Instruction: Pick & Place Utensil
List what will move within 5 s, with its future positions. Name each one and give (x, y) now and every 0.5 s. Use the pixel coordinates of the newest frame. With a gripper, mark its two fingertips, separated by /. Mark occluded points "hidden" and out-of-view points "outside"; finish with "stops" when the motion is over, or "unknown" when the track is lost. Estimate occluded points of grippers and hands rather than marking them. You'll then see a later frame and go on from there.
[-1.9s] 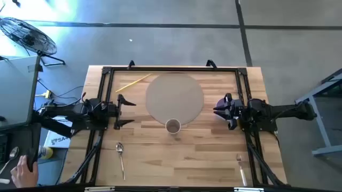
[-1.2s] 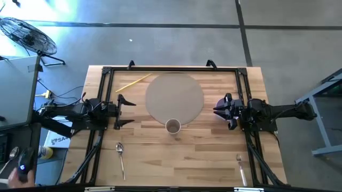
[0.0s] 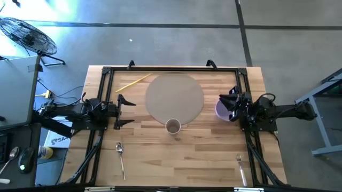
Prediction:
purple bowl: (228, 109) (228, 109) (228, 110) (229, 110) (229, 110) (229, 110) (226, 110) (207, 103) (189, 97) (174, 92) (174, 90)
robot's right gripper: (219, 98)/(219, 96) (209, 104)/(209, 102) (206, 110)/(208, 108) (215, 115)/(219, 113) (214, 112)/(220, 110) (215, 116)/(219, 114) (218, 116)/(218, 116) (210, 110)/(210, 110) (186, 99)/(186, 99) (173, 103)/(173, 103) (173, 102)/(173, 101)

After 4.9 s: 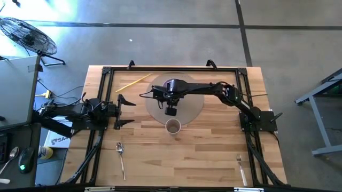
grey cup: (173, 127) (173, 127) (173, 127) (173, 127) (173, 127) (173, 127) (173, 127) (173, 127) (173, 127) (170, 128) (166, 130)
robot's right gripper: (173, 101)/(173, 101) (173, 102)/(173, 102) (173, 104)/(174, 101) (178, 105)/(178, 101) (190, 108)/(191, 105) (200, 127)/(204, 122) (183, 131)/(188, 121) (183, 134)/(186, 122) (178, 137)/(179, 123) (173, 138)/(173, 124) (165, 138)/(165, 124)

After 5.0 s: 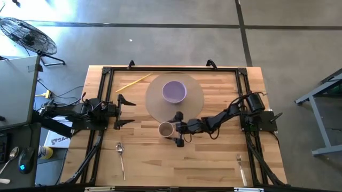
grey cup: (166, 130) (177, 108) (189, 87) (196, 75) (194, 77) stops
robot's right gripper: (165, 138)/(165, 124) (165, 129)/(167, 117) (189, 81)/(200, 75) (190, 76)/(200, 71) (188, 79)/(197, 72) (189, 81)/(199, 74) (192, 86)/(202, 79) (200, 103)/(209, 97) (217, 139)/(226, 133) (234, 162)/(245, 159) (231, 164)/(242, 161)

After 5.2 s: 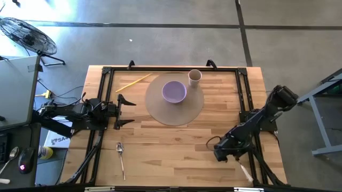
white-handled fork: (243, 168) (237, 163) (235, 153) (232, 143) (230, 138) (226, 137) (224, 137) (224, 138) (224, 138) (224, 138) (217, 133)
robot's right gripper: (226, 163)/(236, 159) (221, 157)/(230, 153) (218, 146)/(227, 141) (221, 139)/(231, 134) (226, 140)/(232, 136) (223, 136)/(225, 134) (219, 131)/(221, 130) (220, 134)/(222, 132) (221, 135)/(223, 134) (221, 135)/(221, 134) (216, 131)/(216, 130)

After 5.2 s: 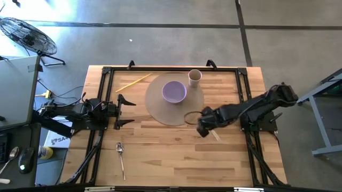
white-handled fork: (212, 130) (189, 105) (178, 94) (176, 94) (179, 97) stops
robot's left gripper: (137, 106)/(135, 120) (137, 106)/(135, 120) (137, 106)/(135, 120) (137, 106)/(135, 120) (137, 106)/(135, 120) (137, 106)/(135, 120) (136, 106)/(135, 120) (137, 107)/(135, 120) (136, 103)/(136, 116) (139, 118)/(137, 129) (124, 146)/(125, 158)
robot's right gripper: (208, 124)/(208, 124) (180, 99)/(180, 99) (174, 93)/(174, 93) (173, 92)/(174, 91) (168, 92)/(170, 90) (165, 111)/(165, 108) (175, 131)/(175, 131) (174, 127)/(174, 127) (181, 122)/(181, 122) (186, 117)/(186, 117) (190, 113)/(190, 113)

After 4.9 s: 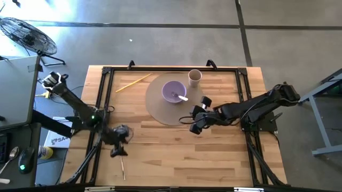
metal spoon: (121, 159) (120, 156) (118, 147) (117, 146) (117, 145) (123, 141) (128, 141) (131, 142) (131, 142) (131, 138) (132, 135)
robot's left gripper: (128, 143)/(128, 155) (118, 143)/(119, 156) (128, 134)/(129, 147) (123, 137)/(125, 150) (121, 138)/(122, 144) (132, 136)/(132, 137) (138, 136)/(138, 136) (136, 139)/(136, 141) (136, 137)/(136, 142) (135, 136)/(135, 136) (140, 131)/(140, 132)

